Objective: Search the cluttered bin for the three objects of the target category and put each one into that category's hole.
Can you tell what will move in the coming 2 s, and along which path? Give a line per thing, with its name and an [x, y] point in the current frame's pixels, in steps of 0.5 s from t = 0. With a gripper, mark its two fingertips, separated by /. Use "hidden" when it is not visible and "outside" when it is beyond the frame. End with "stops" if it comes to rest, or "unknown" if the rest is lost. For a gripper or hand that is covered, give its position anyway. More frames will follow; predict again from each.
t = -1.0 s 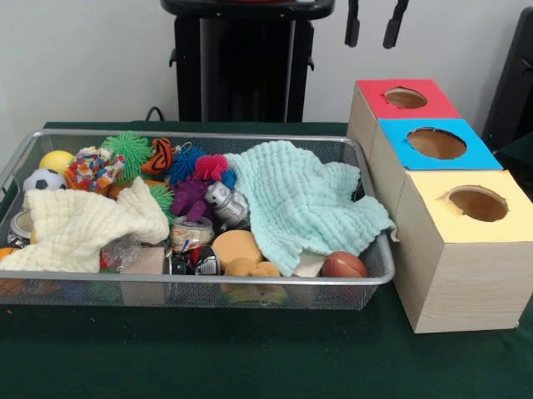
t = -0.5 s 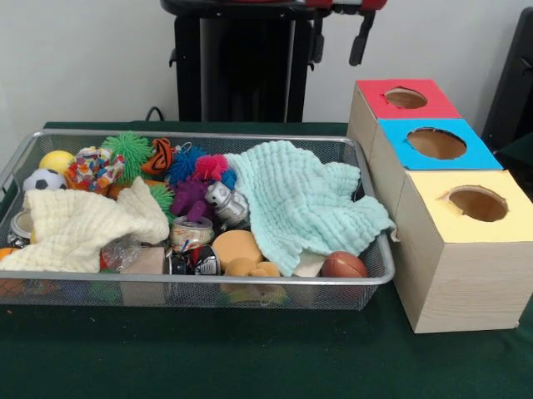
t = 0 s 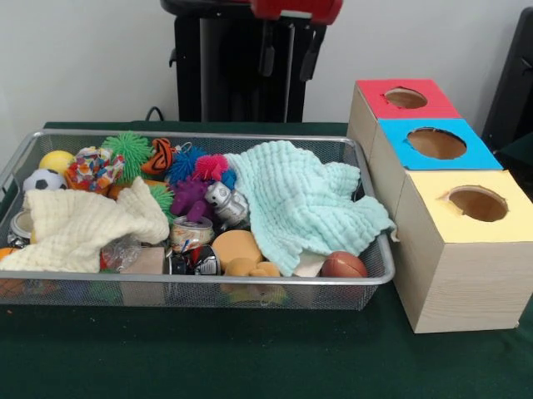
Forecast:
gripper: [299, 77]/[267, 75] [272, 93]/[237, 90] [264, 103]/[226, 100] [249, 96]/[208, 94] [247, 87]/[204, 85]

